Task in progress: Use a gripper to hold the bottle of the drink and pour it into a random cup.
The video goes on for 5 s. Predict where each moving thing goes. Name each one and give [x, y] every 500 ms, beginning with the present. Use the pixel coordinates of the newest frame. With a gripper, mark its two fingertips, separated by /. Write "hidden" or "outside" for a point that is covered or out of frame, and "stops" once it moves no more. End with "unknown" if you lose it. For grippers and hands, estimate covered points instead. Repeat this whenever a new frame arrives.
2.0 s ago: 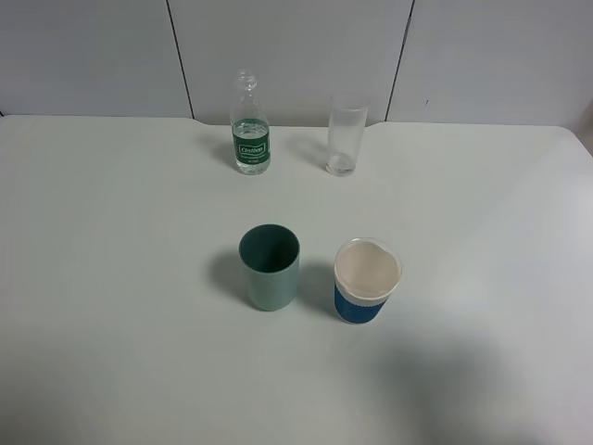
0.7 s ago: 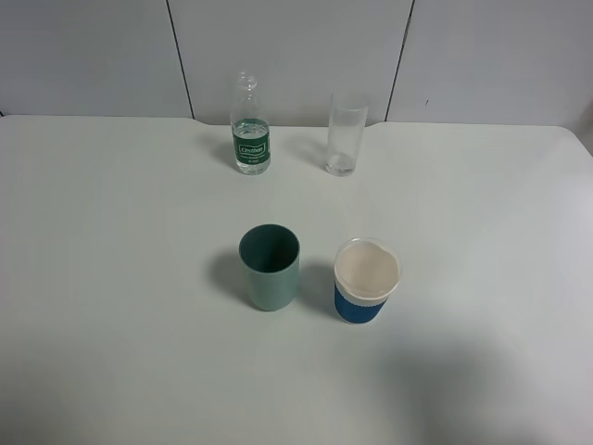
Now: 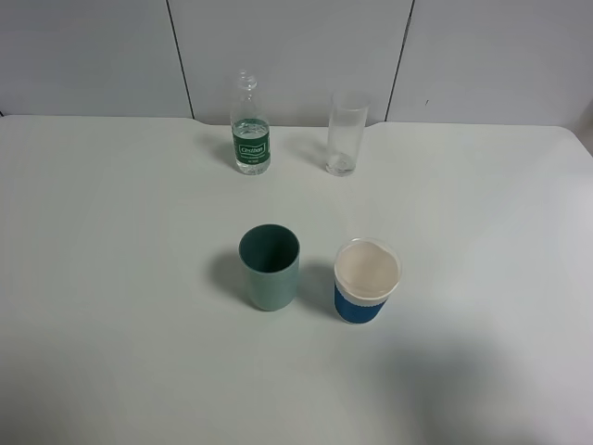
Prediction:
black robot gripper: outside outside outside outside [11, 200]/[0, 172] [66, 214]/[28, 183] [128, 217]/[79, 186] [179, 212]/[131, 181] [200, 192]/[153, 165] [221, 174]/[175, 150] [231, 164]/[188, 141]

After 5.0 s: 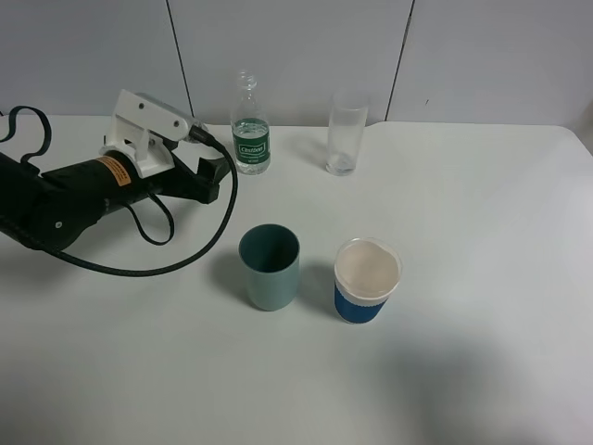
clear plastic bottle with green label: [250, 129] [250, 129] [251, 128] [257, 126] [260, 125] [260, 124] [262, 126] [264, 128] [241, 117] [205, 95] [179, 68]
black robot gripper: [230, 164]/[186, 142] [247, 160]/[206, 138] [265, 156]/[225, 135] [282, 149]/[244, 130] [291, 142]/[253, 124] [294, 136]/[256, 118] [292, 136]/[259, 120] [289, 140]/[261, 125] [267, 135]/[236, 119] [236, 118]/[200, 103] [211, 91]/[172, 77]

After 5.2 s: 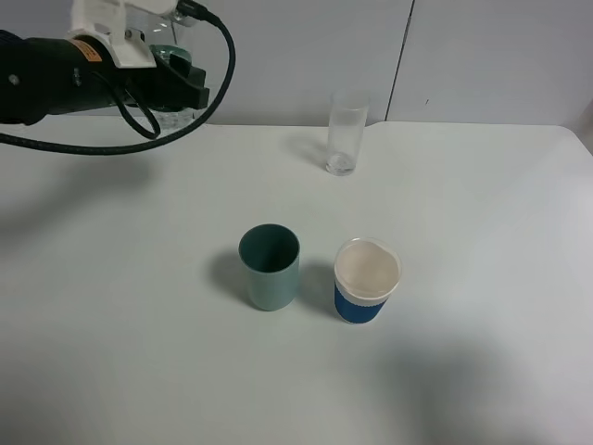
clear plastic bottle with green label: [170, 55] [206, 74] [222, 76] [234, 76] [244, 74] [262, 86] [269, 87] [272, 86] [275, 84] [275, 83] [274, 79]
black robot gripper: [203, 76]/[163, 63] [233, 95]/[201, 72] [246, 95]/[218, 70] [258, 94]/[233, 67] [263, 92]/[241, 64] [277, 104]/[257, 73] [280, 106]/[263, 73] [278, 104]/[264, 70] [277, 103]/[266, 68] [275, 101]/[266, 66] [272, 98]/[266, 61]

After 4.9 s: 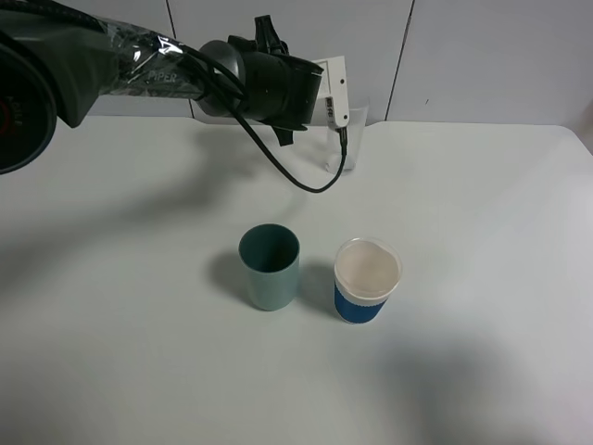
clear plastic bottle with green label: [274, 82] [273, 72] [274, 70] [275, 69] stops
black robot gripper: [273, 100]/[267, 64] [269, 89]/[264, 53] [268, 86]/[266, 50] [267, 86]/[267, 49] [267, 84]/[269, 48] stops

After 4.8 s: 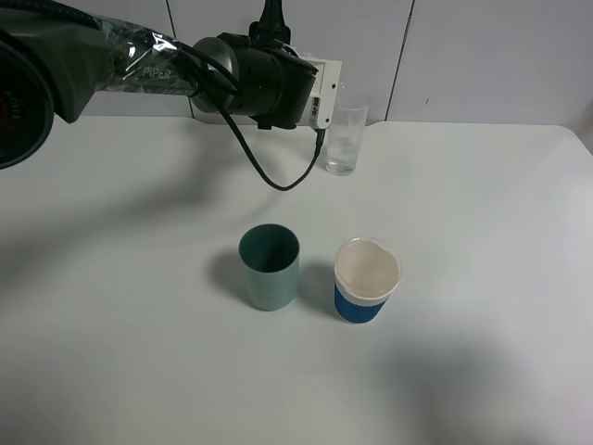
clear plastic bottle with green label: [277, 65] [277, 65] [277, 65] [278, 63] [279, 62] [279, 61] [279, 61] [280, 59] [280, 58] [281, 55] [283, 52]
black robot gripper: [266, 81]/[271, 44] [266, 81]/[271, 44] [266, 81]/[271, 44] [266, 78]/[272, 42] [266, 76]/[273, 40] [266, 76]/[274, 39] [266, 74]/[275, 38] [266, 73]/[276, 37] [266, 71]/[276, 35] [266, 68]/[278, 33] [267, 64]/[279, 30]

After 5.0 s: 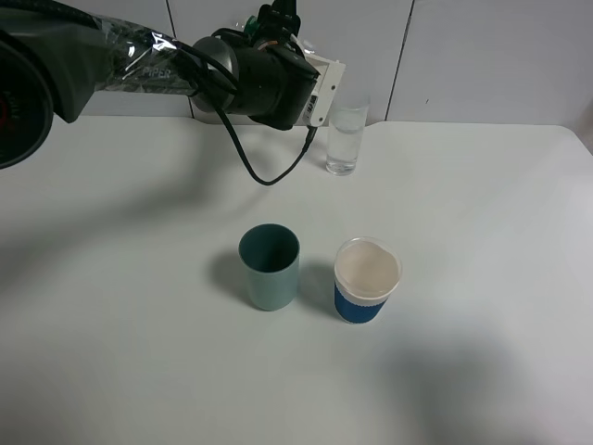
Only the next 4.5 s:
clear plastic bottle with green label: [283, 52] [286, 50] [289, 44] [291, 40] [293, 35] [293, 32] [280, 19] [272, 6] [275, 0] [340, 0]
black robot gripper: [267, 64]/[279, 30] [268, 62]/[283, 28] [270, 53]/[287, 21] [272, 48]/[289, 16] [272, 42]/[292, 11] [273, 39]/[291, 8] [283, 31]/[273, 3] [295, 15]/[264, 0] [309, 1]/[271, 0] [379, 0]/[336, 0]

